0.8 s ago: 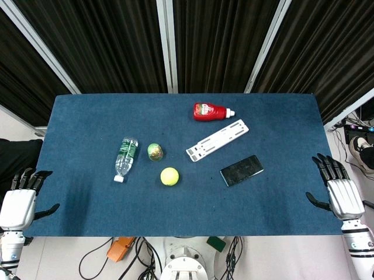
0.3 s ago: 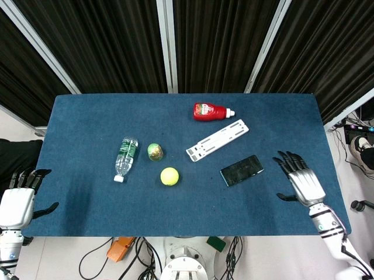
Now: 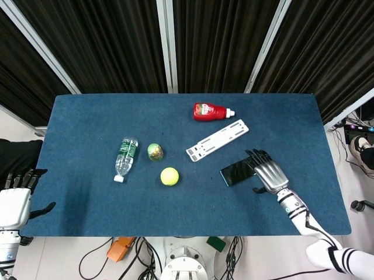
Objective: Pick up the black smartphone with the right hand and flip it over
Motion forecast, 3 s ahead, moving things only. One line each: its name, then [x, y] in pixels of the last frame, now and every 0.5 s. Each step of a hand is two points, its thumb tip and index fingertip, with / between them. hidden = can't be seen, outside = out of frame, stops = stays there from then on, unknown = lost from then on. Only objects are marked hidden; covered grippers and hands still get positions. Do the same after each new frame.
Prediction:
black smartphone with teal back: [242, 170] [242, 170] [241, 168] [243, 169] [243, 168] [238, 164] [233, 162]
right robot hand: [253, 189]/[245, 160] [247, 184]/[240, 160] [245, 178]/[237, 160] [248, 177]/[237, 163] [246, 176]/[233, 160] [243, 171]/[230, 151] [242, 166]/[231, 146]

